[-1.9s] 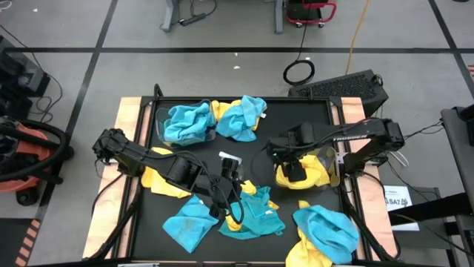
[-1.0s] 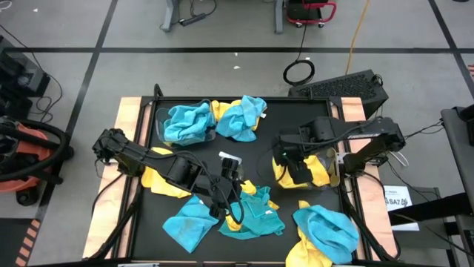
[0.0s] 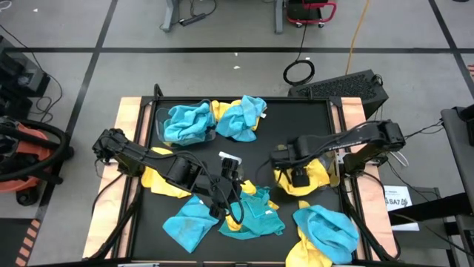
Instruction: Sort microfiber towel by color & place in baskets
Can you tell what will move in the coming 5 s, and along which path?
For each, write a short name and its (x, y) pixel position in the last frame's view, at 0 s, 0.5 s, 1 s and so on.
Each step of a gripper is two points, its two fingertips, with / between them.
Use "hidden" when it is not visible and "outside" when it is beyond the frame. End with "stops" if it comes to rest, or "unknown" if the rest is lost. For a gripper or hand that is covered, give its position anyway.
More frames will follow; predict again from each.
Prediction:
robot's left gripper: (245, 184)/(242, 198) (246, 184)/(242, 198) (262, 181)/(260, 197) (259, 172)/(261, 185) (263, 179)/(264, 193) (274, 185)/(278, 198) (279, 173)/(286, 184) (284, 166)/(291, 176) (289, 166)/(295, 176) (291, 169)/(291, 170) (290, 170)/(290, 170)
robot's right gripper: (296, 170)/(294, 161) (293, 173)/(293, 165) (295, 172)/(294, 163) (292, 170)/(292, 161) (292, 164)/(293, 155) (292, 163)/(293, 154) (292, 163)/(293, 154) (291, 163)/(292, 154) (291, 163)/(292, 154) (298, 167)/(298, 157) (302, 163)/(301, 153)

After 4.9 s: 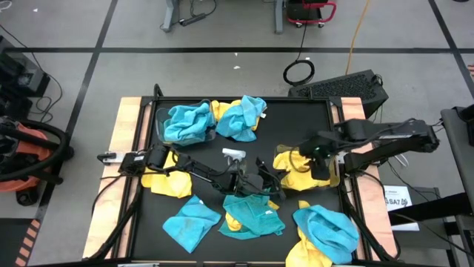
robot's left gripper: (290, 170)/(290, 170) (290, 170)/(290, 170) (289, 172)/(290, 173) (290, 178)/(290, 179) (287, 185)/(287, 186) (274, 196)/(275, 198) (254, 203)/(254, 205) (227, 196)/(228, 205) (206, 192)/(208, 207) (199, 190)/(202, 205) (204, 192)/(207, 207)
robot's right gripper: (305, 165)/(304, 155) (297, 164)/(297, 160) (292, 166)/(292, 166) (292, 170)/(292, 169) (293, 173)/(293, 173) (293, 171)/(293, 170) (299, 167)/(299, 159) (297, 173)/(293, 160) (288, 203)/(280, 190) (277, 225)/(268, 212) (265, 225)/(257, 213)

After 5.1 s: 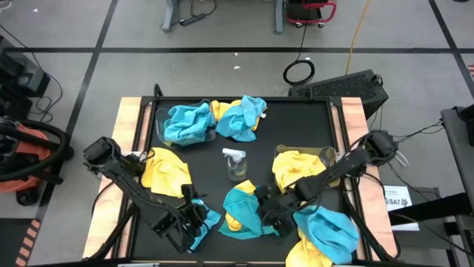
teal towel with tag: (254, 211) (253, 210) (251, 208) (251, 202) (256, 196) (253, 194) (258, 191) (253, 174) (236, 143) (207, 116) (193, 113)
robot's left gripper: (207, 195)/(209, 210) (214, 193)/(214, 208) (221, 191)/(221, 207) (234, 188)/(234, 207) (249, 179)/(247, 198) (254, 179)/(248, 198) (256, 186)/(254, 192) (255, 177)/(254, 177) (231, 128)/(231, 129) (202, 98)/(203, 99) (187, 99)/(187, 99)
robot's right gripper: (264, 225)/(257, 213) (260, 217)/(257, 211) (259, 209)/(259, 209) (261, 198)/(261, 198) (261, 193)/(261, 193) (258, 191)/(258, 191) (255, 185)/(255, 185) (257, 175)/(255, 162) (273, 162)/(274, 141) (280, 164)/(281, 143) (285, 172)/(285, 152)

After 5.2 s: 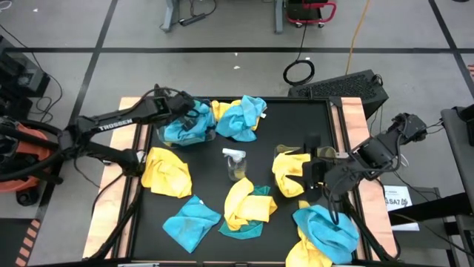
yellow towel: (166, 173) (166, 173) (166, 173) (166, 173) (166, 173) (166, 173) (166, 173) (166, 173) (168, 175) (183, 164) (200, 149)
robot's left gripper: (184, 105)/(184, 105) (185, 122)/(185, 122) (185, 125)/(187, 128) (180, 117)/(185, 123) (168, 135)/(173, 142) (167, 160)/(171, 168) (161, 172)/(169, 186) (165, 173)/(173, 186) (175, 182)/(176, 183) (181, 173)/(181, 173) (193, 149)/(193, 149)
robot's right gripper: (286, 175)/(286, 155) (285, 178)/(285, 157) (284, 180)/(283, 160) (284, 181)/(283, 161) (284, 181)/(283, 160) (284, 181)/(283, 161) (284, 180)/(283, 161) (284, 180)/(283, 161) (284, 181)/(283, 161) (283, 181)/(282, 161) (277, 184)/(275, 163)

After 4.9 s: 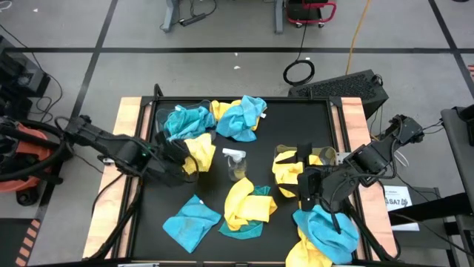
yellow towel: (196, 154) (215, 134) (232, 137) (247, 145) (248, 151) (256, 151) (283, 149) (307, 154) (305, 162) (303, 169) (305, 171)
robot's left gripper: (190, 154)/(190, 154) (205, 135)/(205, 135) (218, 135)/(218, 135) (239, 149)/(239, 149) (246, 150)/(246, 150) (251, 145)/(250, 153) (247, 135)/(247, 153) (245, 137)/(245, 155) (242, 148)/(241, 165) (242, 160)/(241, 178) (242, 176)/(239, 193)
robot's right gripper: (278, 184)/(276, 163) (265, 176)/(263, 156) (249, 153)/(252, 134) (243, 151)/(244, 129) (243, 151)/(242, 136) (250, 141)/(250, 140) (286, 134)/(286, 134) (314, 143)/(314, 143) (316, 153)/(316, 153) (309, 168)/(309, 168) (306, 173)/(306, 173)

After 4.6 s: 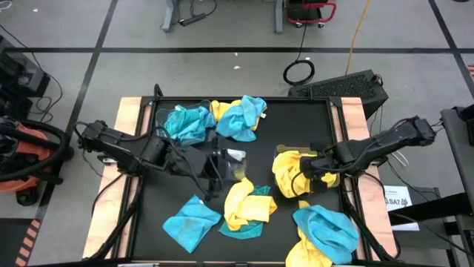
robot's left gripper: (244, 163)/(242, 181) (241, 178)/(238, 195) (238, 184)/(235, 201) (234, 184)/(231, 200) (229, 171)/(227, 187) (218, 149)/(219, 164) (214, 130)/(215, 143) (218, 117)/(219, 130) (217, 120)/(217, 132) (215, 122)/(216, 134) (218, 112)/(220, 125)
robot's right gripper: (308, 170)/(308, 170) (306, 174)/(306, 174) (309, 178)/(309, 177) (311, 176)/(311, 168) (301, 167)/(301, 157) (281, 145)/(282, 133) (266, 128)/(266, 117) (254, 121)/(254, 112) (247, 117)/(247, 109) (251, 117)/(251, 117) (248, 105)/(248, 105)

